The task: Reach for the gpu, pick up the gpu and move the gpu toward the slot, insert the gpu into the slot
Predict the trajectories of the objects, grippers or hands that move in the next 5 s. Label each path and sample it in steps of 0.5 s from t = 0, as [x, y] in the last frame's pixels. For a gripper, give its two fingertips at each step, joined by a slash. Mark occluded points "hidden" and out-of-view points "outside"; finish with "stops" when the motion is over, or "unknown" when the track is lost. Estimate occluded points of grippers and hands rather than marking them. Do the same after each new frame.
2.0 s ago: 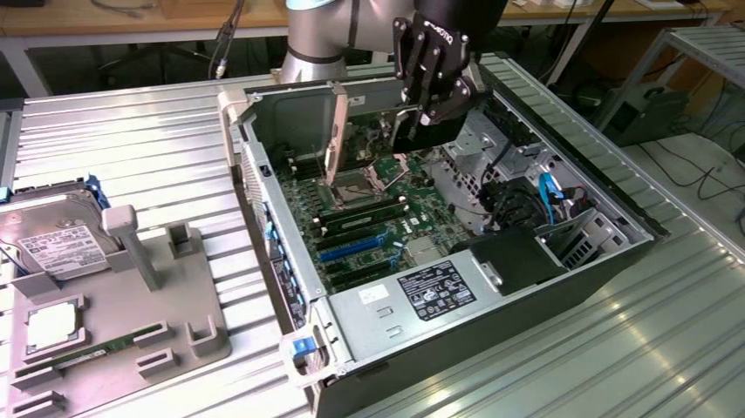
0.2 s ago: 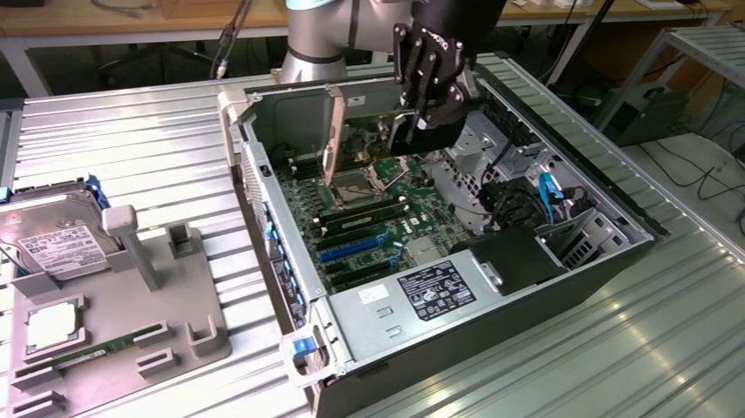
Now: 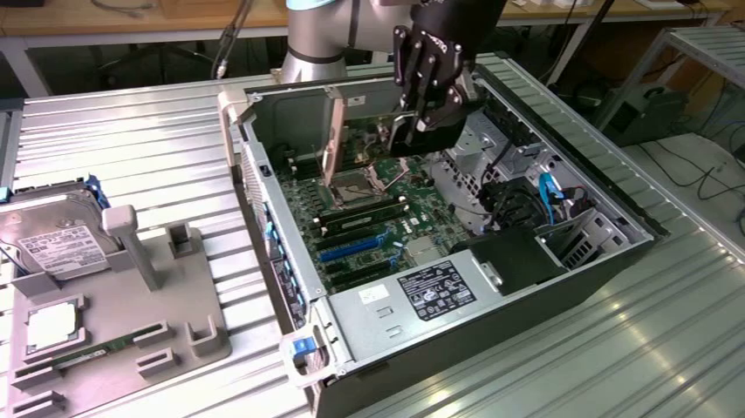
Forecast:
graphics card: [391, 138] [389, 142] [389, 143] [387, 147] [383, 154] [380, 163] [377, 168] [374, 173] [370, 180] [368, 185] [367, 189]
gripper: [406, 129]/[413, 140] [404, 134]/[411, 144] [404, 134]/[411, 144] [400, 140]/[407, 150] [398, 144]/[405, 154] [391, 152]/[397, 162] [388, 157]/[395, 167] [384, 163]/[391, 173] [381, 170]/[387, 179] [377, 175]/[382, 185] [375, 181]/[381, 191]

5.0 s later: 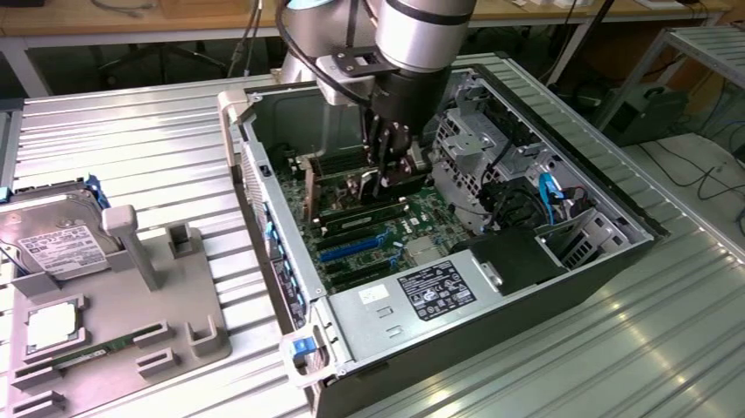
graphics card: [367, 189] [366, 193] [365, 197] [363, 200] [362, 204] [362, 208] [361, 212] [361, 213] [360, 216] [358, 220] [358, 224]
gripper: [375, 181]/[381, 191] [370, 187]/[376, 197] [371, 194]/[377, 204] [369, 193]/[375, 204] [372, 199]/[377, 209] [371, 202]/[376, 213] [372, 207]/[377, 217] [372, 207]/[377, 218] [371, 210]/[376, 220] [368, 215]/[373, 225] [367, 217]/[372, 228]

